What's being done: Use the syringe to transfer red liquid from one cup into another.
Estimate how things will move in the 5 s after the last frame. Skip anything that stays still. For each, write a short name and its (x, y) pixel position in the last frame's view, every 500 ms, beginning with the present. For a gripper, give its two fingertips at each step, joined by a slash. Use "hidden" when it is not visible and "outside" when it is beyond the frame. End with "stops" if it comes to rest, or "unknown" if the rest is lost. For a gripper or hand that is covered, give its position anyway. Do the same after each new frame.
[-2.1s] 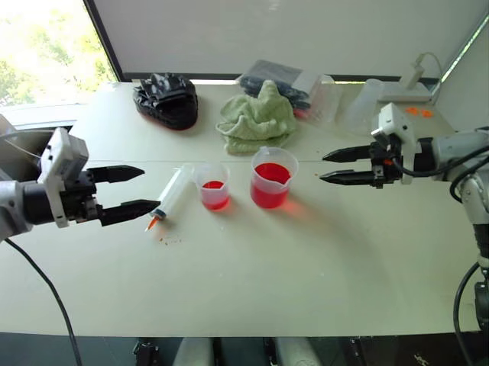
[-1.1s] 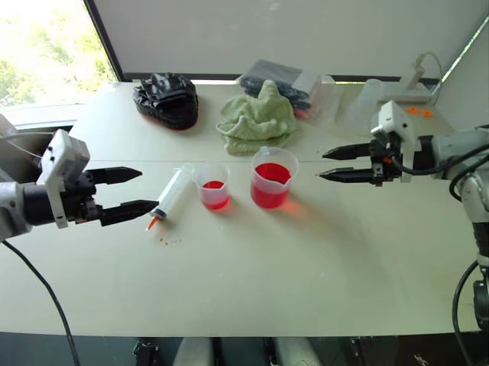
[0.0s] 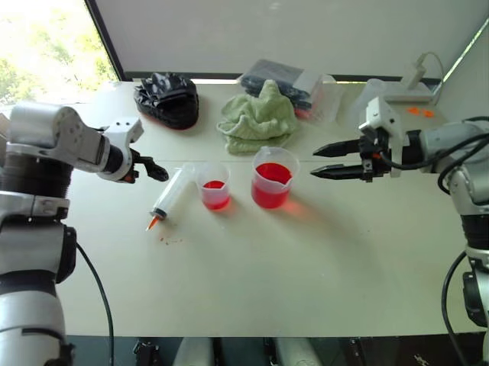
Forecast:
clear syringe with orange tip: (171, 194) (171, 194) (171, 194) (168, 187) (164, 138) (206, 38) (293, 55) (305, 100) (299, 120) (295, 130) (293, 139)
left gripper: (152, 160)/(168, 178) (171, 171)/(184, 189) (175, 180)/(184, 197) (170, 181)/(180, 190) (165, 132)/(177, 142) (208, 38)/(222, 42) (286, 56)/(308, 63) (300, 101)/(317, 111) (295, 120)/(310, 133) (290, 129)/(305, 141) (288, 136)/(303, 149)
right gripper: (313, 154)/(309, 173) (317, 161)/(313, 180) (320, 159)/(315, 178) (320, 156)/(315, 175) (319, 149)/(312, 168) (323, 131)/(313, 149) (339, 122)/(327, 140) (353, 106)/(337, 121) (353, 94)/(337, 108) (350, 88)/(334, 100) (343, 84)/(330, 94)

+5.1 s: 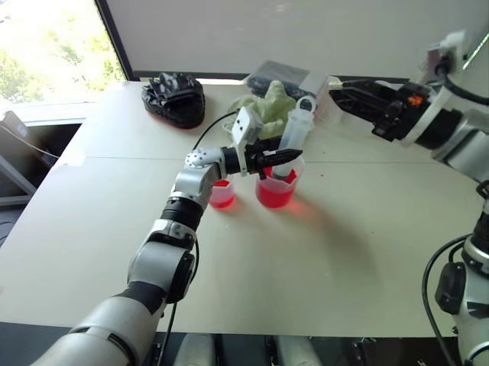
clear syringe with orange tip: (293, 141) (290, 141) (288, 143) (287, 144) (285, 141) (282, 139) (280, 136) (280, 134) (280, 131) (280, 130) (284, 131)
left gripper: (288, 137)/(303, 151) (286, 138)/(300, 152) (284, 139)/(298, 152) (283, 140)/(296, 153) (281, 139)/(294, 152) (279, 137)/(292, 150) (277, 136)/(291, 149) (276, 136)/(290, 149) (276, 136)/(290, 148) (276, 136)/(290, 149) (279, 136)/(294, 149)
right gripper: (342, 83)/(329, 92) (324, 93)/(313, 99) (312, 99)/(303, 105) (300, 104)/(293, 110) (298, 102)/(292, 106) (295, 99)/(288, 103) (292, 95)/(286, 100) (291, 91)/(285, 95) (291, 86)/(285, 91) (293, 85)/(286, 91) (301, 86)/(294, 91)

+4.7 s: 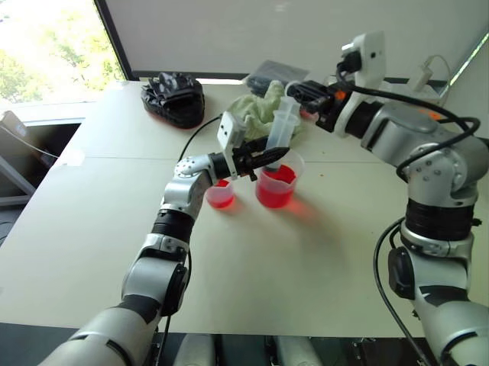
clear syringe with orange tip: (280, 130) (287, 131) (293, 132) (283, 115) (270, 93) (234, 87) (209, 101) (216, 122) (219, 129) stops
left gripper: (276, 136)/(290, 149) (281, 136)/(296, 150) (287, 136)/(301, 151) (277, 120)/(294, 134) (265, 100)/(283, 111) (230, 95)/(250, 104) (205, 108)/(225, 120) (212, 126)/(230, 136) (215, 133)/(233, 142) stops
right gripper: (293, 85)/(287, 91) (306, 86)/(299, 91) (319, 88)/(312, 91) (321, 87)/(314, 91) (321, 85)/(313, 88) (308, 89)/(300, 92) (298, 89)/(290, 93) (259, 79)/(250, 83) (229, 82)/(221, 86) (214, 81)/(203, 86) (209, 80)/(199, 84)

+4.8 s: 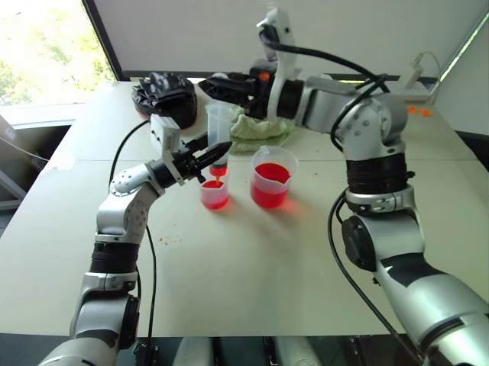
clear syringe with orange tip: (219, 130) (219, 131) (219, 132) (218, 132) (215, 133) (213, 136) (213, 137) (208, 138) (199, 131) (194, 120) (194, 105)
left gripper: (215, 133)/(232, 143) (215, 134)/(233, 143) (215, 134)/(233, 144) (214, 133)/(231, 143) (212, 133)/(229, 144) (210, 135)/(228, 146) (210, 136)/(227, 147) (204, 135)/(222, 145) (195, 127)/(214, 136) (189, 116)/(210, 125) (187, 101)/(210, 106)
right gripper: (209, 79)/(198, 84) (210, 81)/(200, 85) (211, 82)/(202, 86) (210, 85)/(201, 89) (208, 89)/(198, 93) (206, 93)/(197, 98) (206, 95)/(196, 100) (200, 95)/(180, 110) (212, 92)/(193, 105) (235, 88)/(226, 92) (250, 92)/(241, 96)

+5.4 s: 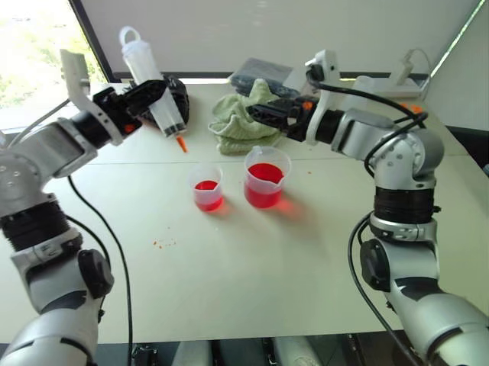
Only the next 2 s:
clear syringe with orange tip: (153, 88) (144, 179) (154, 210) (165, 209) (181, 204)
left gripper: (145, 82)/(167, 82) (141, 173)/(156, 175) (153, 202)/(166, 204) (158, 198)/(171, 200) (151, 190)/(165, 193)
right gripper: (254, 105)/(246, 109) (251, 110)/(243, 113) (258, 112)/(249, 116) (262, 114)/(254, 119) (265, 116)/(257, 120)

